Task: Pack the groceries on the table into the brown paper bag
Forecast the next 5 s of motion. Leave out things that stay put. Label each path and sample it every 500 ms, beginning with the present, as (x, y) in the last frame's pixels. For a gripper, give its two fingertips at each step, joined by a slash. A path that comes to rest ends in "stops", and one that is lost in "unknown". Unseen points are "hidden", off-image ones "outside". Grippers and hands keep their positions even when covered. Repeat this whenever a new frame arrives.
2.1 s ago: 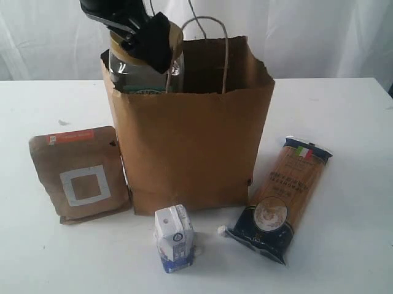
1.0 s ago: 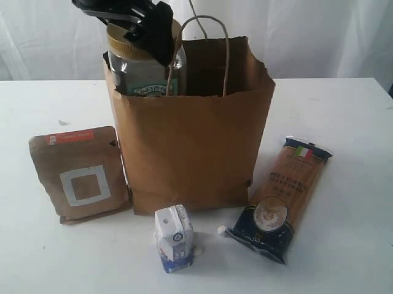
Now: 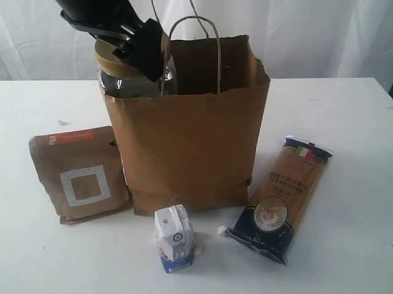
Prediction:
clear jar with gold lid: (142, 96) (148, 75) (154, 86) (166, 87) (170, 83) (170, 77) (174, 78) (174, 89) (172, 100) (176, 103) (186, 109)
brown paper bag: (187, 126) (190, 126) (193, 126) (195, 127) stops
robot's left gripper: (114, 46)/(167, 71) (119, 23)/(174, 46) (130, 30)/(183, 54) (143, 32)/(194, 56) (146, 25)/(198, 49) (147, 21)/(199, 45) (150, 22)/(203, 45) (154, 33)/(205, 56) (155, 46)/(201, 74) (157, 47)/(202, 75) (155, 19)/(203, 46)
robot's right gripper: outside outside outside outside outside outside outside (332, 62)/(332, 62) outside (180, 48)/(180, 48) (186, 66)/(186, 66)

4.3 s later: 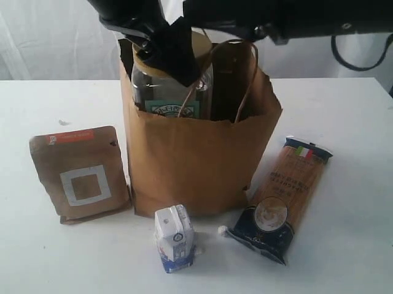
clear jar with gold lid: (172, 100) (182, 107) (192, 113) (205, 122) (220, 134) (228, 144) (231, 149) (231, 149) (231, 149) (231, 149) (217, 146)
brown paper bag: (196, 127) (196, 128) (196, 128) (198, 129) (200, 132) (202, 138) (204, 141) (204, 141) (204, 141) (204, 141) (199, 137)
robot's left gripper: (157, 47)/(202, 75) (153, 35)/(199, 65) (157, 18)/(205, 44) (157, 17)/(205, 44) (151, 13)/(199, 42) outside outside outside outside outside outside
robot's right gripper: (185, 17)/(185, 17) (182, 51)/(183, 51) (189, 60)/(189, 60) (198, 57)/(198, 56) (197, 57)/(198, 57) (232, 22)/(232, 22) (250, 93)/(272, 71) (255, 120)/(273, 94) (235, 172)/(246, 139) (224, 181)/(234, 152) (208, 160)/(208, 160)

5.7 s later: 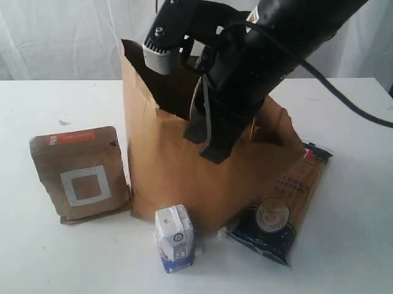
robot's right gripper: (188, 137)/(194, 120) (177, 134)/(196, 93) (188, 154)/(205, 112) (202, 152)/(220, 104) (255, 205)/(267, 149) (380, 282)/(380, 281) (388, 288)/(388, 288) (352, 249)/(352, 249) (346, 262)/(346, 262) (378, 238)/(378, 238) (381, 235)/(381, 235)

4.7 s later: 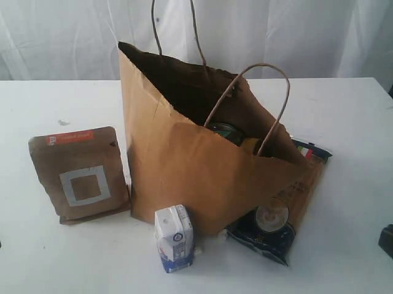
brown paper bag: (203, 143) (203, 143) (203, 143) (203, 143) (203, 143) (203, 143) (203, 143) (202, 143) (200, 142) (196, 128) (189, 128)
robot's left gripper: outside outside (3, 249)/(5, 251) outside stops
robot's right gripper: (381, 235)/(381, 235) (381, 235)/(381, 235) (381, 235)/(381, 235) (381, 235)/(381, 235) (382, 235)/(382, 235) outside (301, 221)/(319, 160) (253, 189)/(265, 151) (251, 159)/(252, 156) (230, 122)/(231, 120) (220, 117)/(221, 115)

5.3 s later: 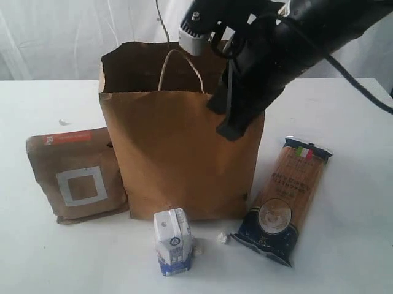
brown paper bag: (183, 129) (188, 134) (193, 140) (196, 143) stops
robot's right gripper: (211, 108)/(211, 106) (206, 123)/(223, 94) (212, 117)/(232, 85) (224, 90)/(248, 50) (246, 216)/(255, 147) outside/(250, 256) outside/(269, 278) outside/(245, 287) (147, 267)/(200, 238) (148, 252)/(198, 226) (149, 241)/(197, 217)

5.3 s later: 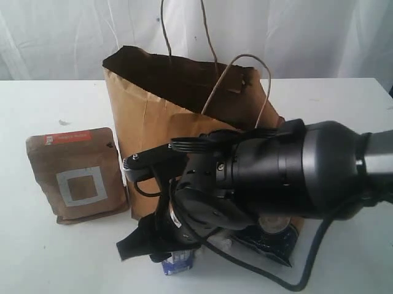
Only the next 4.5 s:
small white and blue milk carton: (174, 241) (165, 242) (132, 235) (125, 64) (162, 70) hidden hidden hidden hidden hidden
robot's right gripper: (155, 245)/(190, 227) (147, 245)/(180, 227) (115, 243)/(152, 215) (93, 66)/(136, 38) (146, 73)/(180, 54) (146, 85)/(179, 71) (138, 82)/(179, 64) (144, 48)/(189, 28) (47, 77)/(104, 40) (130, 287)/(170, 237)

